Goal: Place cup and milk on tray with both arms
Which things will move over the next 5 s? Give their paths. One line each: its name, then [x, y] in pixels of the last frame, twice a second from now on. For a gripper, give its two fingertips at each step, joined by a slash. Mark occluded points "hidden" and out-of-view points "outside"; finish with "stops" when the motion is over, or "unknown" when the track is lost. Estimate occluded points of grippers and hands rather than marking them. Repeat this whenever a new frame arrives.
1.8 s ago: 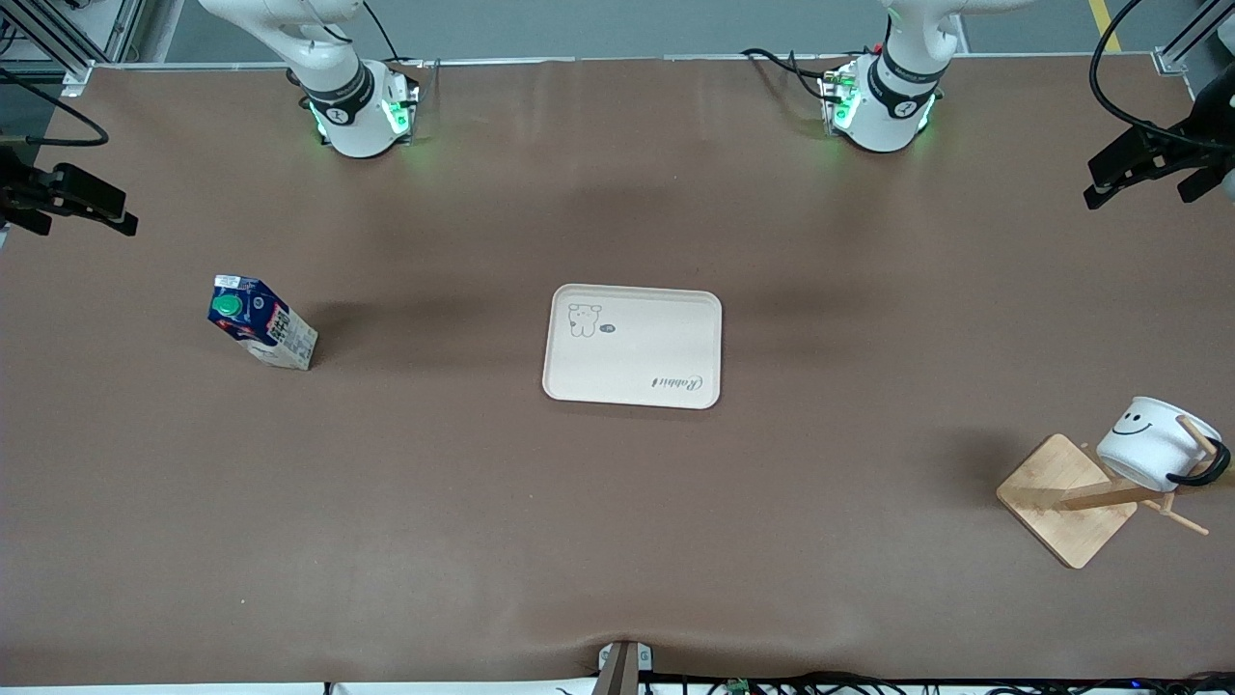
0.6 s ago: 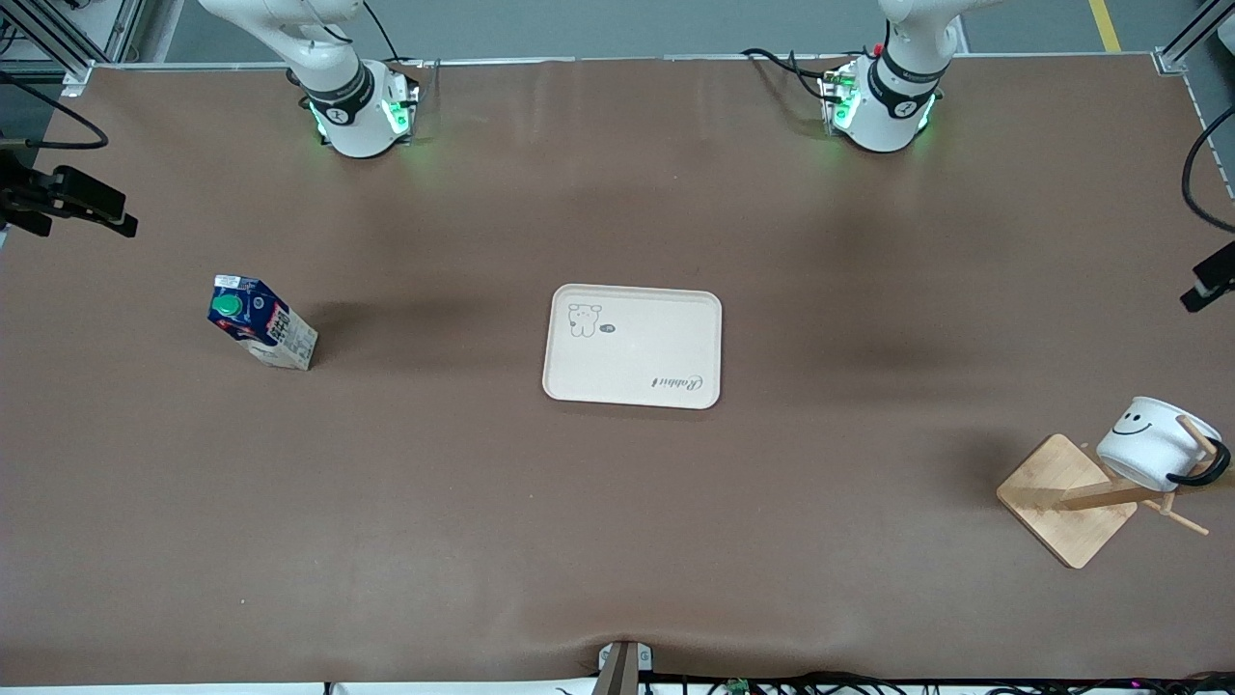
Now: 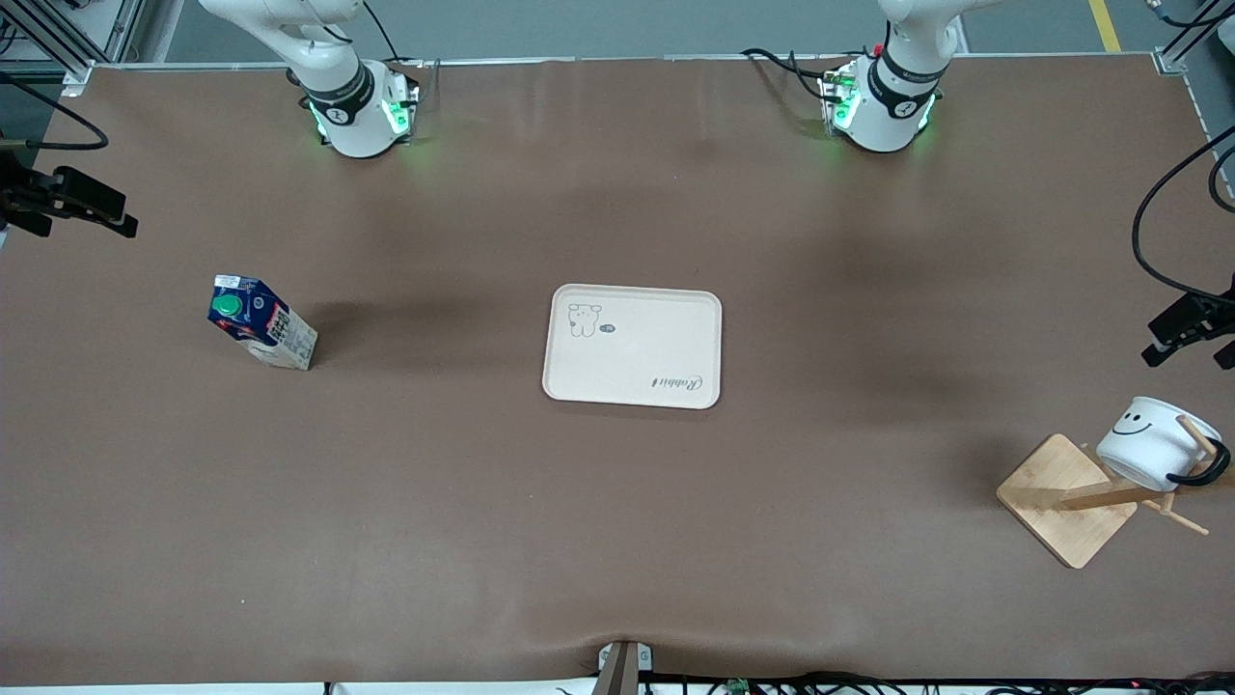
white smiley mug: [1158, 444] [1158, 444] [1158, 444] [1159, 447] [1157, 448] [1152, 444] [1140, 445] [1129, 445] [1114, 450] [1058, 456] [926, 431]
robot's left gripper: [1152, 362]/[1219, 363] [1141, 395]/[1196, 401] [1137, 414]/[1180, 418] [1130, 420]/[1153, 423] [1130, 423]/[1137, 424] [1121, 419]/[1127, 420] [1114, 400]/[1119, 401] [1109, 403]/[1115, 404] [1083, 420]/[1088, 422] [1037, 432]/[1042, 433] [901, 410]/[907, 410]
robot's right gripper: [52, 229]/[132, 230] [53, 229]/[133, 230] [58, 234]/[137, 235] [105, 266]/[176, 267] [132, 288]/[195, 293] [163, 297]/[220, 303] [195, 291]/[249, 297] [207, 292]/[259, 299] [223, 293]/[262, 298] [227, 292]/[259, 296] [205, 286]/[238, 290]

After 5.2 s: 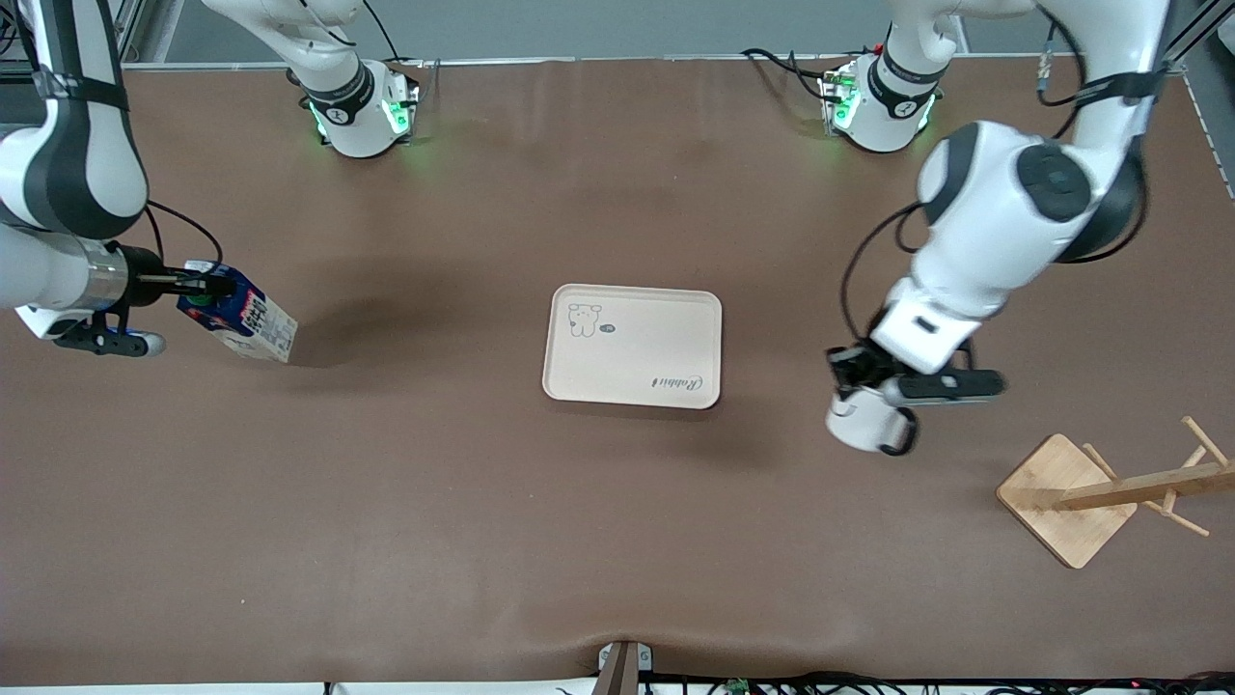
blue and white milk carton: [239, 313] [252, 306] [265, 299] [288, 293] [362, 287] [436, 283] [515, 292] [586, 298] stops
white smiley mug: [868, 419] [807, 384] [746, 348] [694, 320] [691, 328] [689, 334] hidden [689, 340] stops
robot's left gripper: [844, 394]/[850, 394] [714, 359]/[719, 358] [667, 332]/[672, 332] [668, 313]/[672, 313] [657, 314]/[678, 313] [641, 323]/[694, 320] [706, 343]/[765, 332] [861, 356]/[928, 344] [987, 312]/[1065, 304] [1025, 255]/[1109, 250] [1040, 220]/[1125, 217]
robot's right gripper: [197, 282]/[231, 286] [168, 261]/[205, 264] [172, 258]/[211, 258] [238, 253]/[279, 250] [327, 236]/[368, 237] [404, 239]/[443, 243] [498, 248]/[536, 255] [582, 267]/[616, 276] [581, 272]/[615, 277] [577, 274]/[613, 279] [562, 272]/[617, 280]

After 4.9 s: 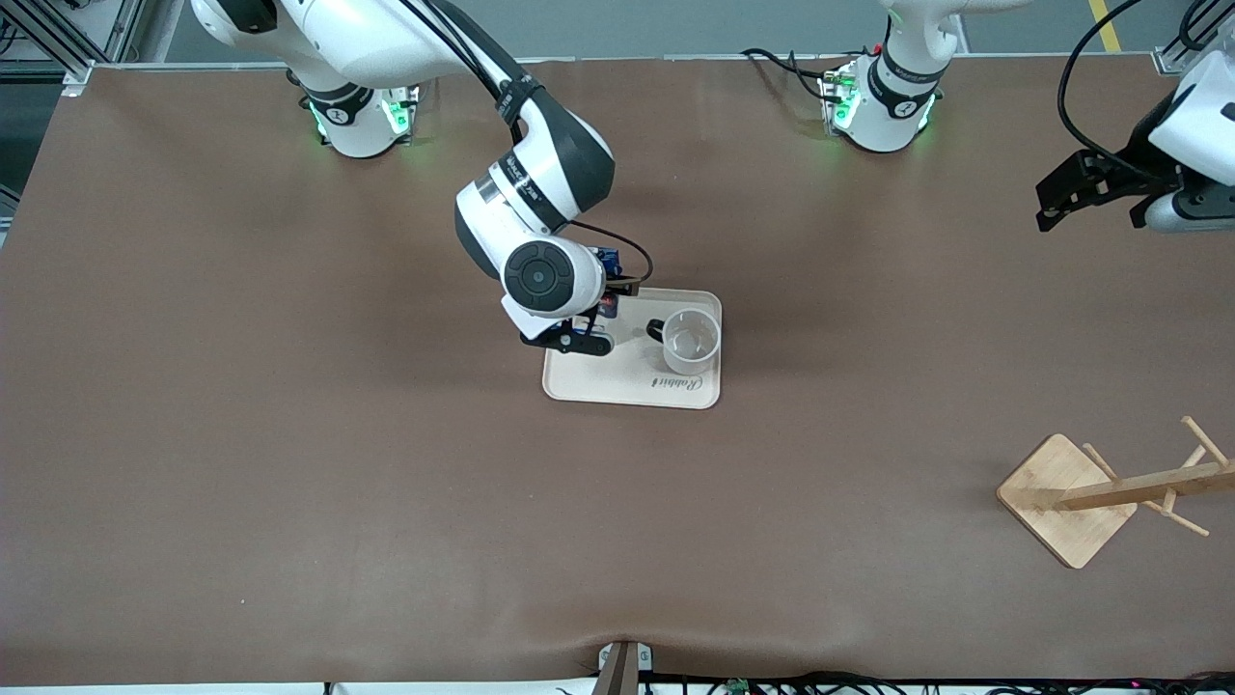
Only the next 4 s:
robot's right gripper: [565, 275]/[619, 283] [524, 260]/[584, 269] [436, 267]/[500, 284] [289, 260]/[359, 285] [201, 243]/[278, 269] [123, 231]/[203, 243] [75, 230]/[155, 236] [54, 225]/[134, 232] [67, 226]/[148, 230]

